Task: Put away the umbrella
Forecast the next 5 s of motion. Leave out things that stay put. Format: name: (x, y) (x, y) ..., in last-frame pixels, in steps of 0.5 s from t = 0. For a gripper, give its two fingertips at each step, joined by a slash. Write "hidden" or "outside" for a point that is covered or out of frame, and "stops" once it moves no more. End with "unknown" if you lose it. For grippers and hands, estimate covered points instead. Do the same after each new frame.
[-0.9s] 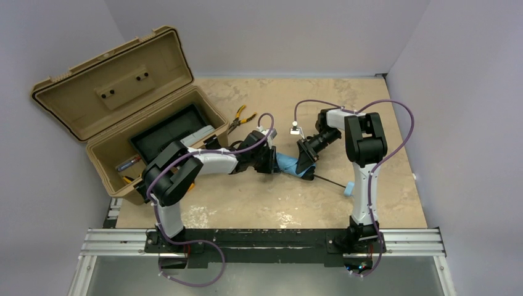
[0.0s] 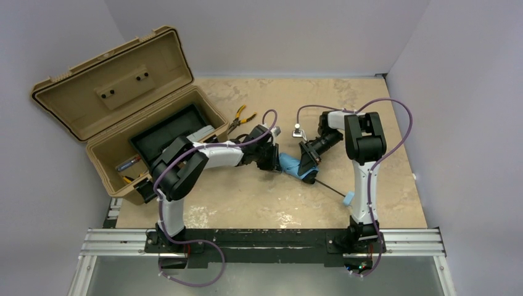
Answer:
blue folding umbrella: (303, 172) (303, 172) (303, 173) (304, 174) (304, 174) (304, 173) (300, 162) (296, 149) (294, 148) (290, 148) (289, 148)
robot's left gripper: (278, 171)/(280, 171) (278, 169)/(282, 169) (271, 167)/(276, 168) (273, 170)/(274, 170) (283, 173)/(283, 173) (263, 182)/(269, 184) (243, 173)/(261, 181) (260, 159)/(276, 166) (260, 157)/(268, 159) (262, 157)/(273, 160) (253, 149)/(273, 153)
robot's right gripper: (300, 176)/(301, 177) (300, 176)/(301, 177) (301, 179)/(302, 180) (301, 179)/(302, 180) (301, 179)/(302, 180) (305, 178)/(305, 176) (283, 159)/(279, 140) (335, 119)/(349, 103) (347, 141)/(349, 140) (335, 141)/(337, 140) (340, 139)/(343, 139)

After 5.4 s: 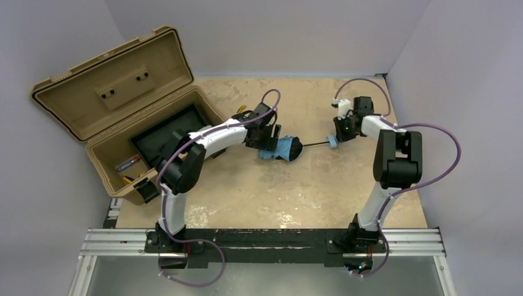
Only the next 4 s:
blue folding umbrella: (288, 148) (289, 149) (290, 149) (290, 149) (295, 142) (300, 134) stops
robot's left gripper: (260, 148)/(275, 151) (268, 148)/(282, 150) (261, 121)/(279, 127) (213, 149)/(234, 159) (201, 165)/(221, 173) (202, 171)/(220, 178) (203, 167)/(222, 174) (180, 138)/(204, 145) (166, 149)/(191, 156)
robot's right gripper: (336, 139)/(337, 139) (318, 143)/(321, 142) (310, 146)/(310, 119) (280, 157)/(277, 137) (294, 138)/(296, 135) (301, 120)/(306, 119) (313, 104)/(337, 95) (348, 91)/(383, 81) (350, 97)/(384, 85)

